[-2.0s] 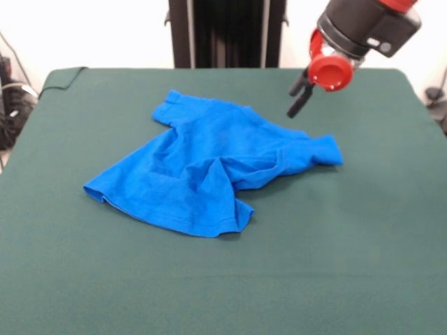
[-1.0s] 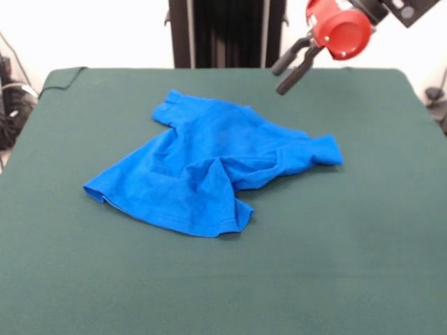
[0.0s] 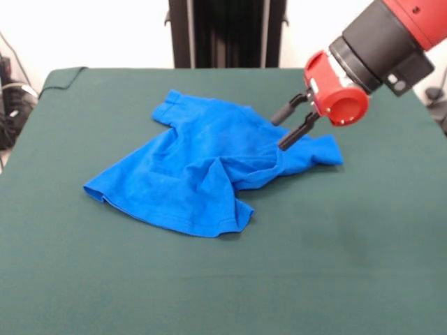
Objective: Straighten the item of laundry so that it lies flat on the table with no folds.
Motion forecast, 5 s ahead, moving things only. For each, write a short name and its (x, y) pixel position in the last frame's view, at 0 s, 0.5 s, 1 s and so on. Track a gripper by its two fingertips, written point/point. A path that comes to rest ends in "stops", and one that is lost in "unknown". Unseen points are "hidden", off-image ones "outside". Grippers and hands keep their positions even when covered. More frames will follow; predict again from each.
gripper: (278, 140)/(273, 122) (289, 155)/(284, 137) (318, 177)/(311, 159) (324, 182)/(319, 162) (318, 176)/(313, 157) (333, 157)/(326, 137) (334, 157)/(327, 137) (315, 153)/(310, 134) (304, 147)/(299, 128) (301, 157)/(295, 138) (294, 180)/(287, 162)

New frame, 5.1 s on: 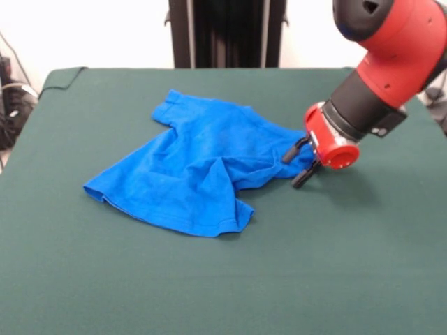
blue T-shirt: (208, 163) (208, 163) (209, 166) (215, 177) (223, 189) (235, 209) (247, 229) (270, 248) (329, 261) (366, 260) (385, 254)
gripper: (293, 180)/(286, 162) (292, 183)/(285, 165) (292, 190)/(283, 174) (307, 215)/(290, 204) (324, 232)/(302, 226) (337, 250)/(313, 248) (349, 280)/(332, 276) (380, 298)/(362, 289) outside outside outside

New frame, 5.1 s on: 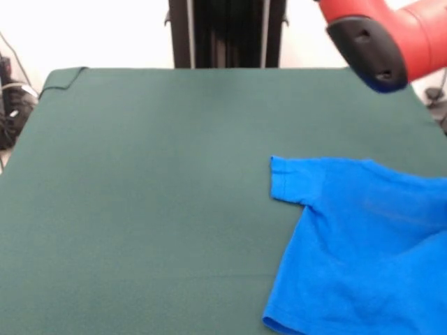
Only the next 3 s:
gripper: outside outside outside outside/(438, 131) (381, 143)/(346, 132) (272, 142)/(237, 122) (176, 171)/(143, 145)

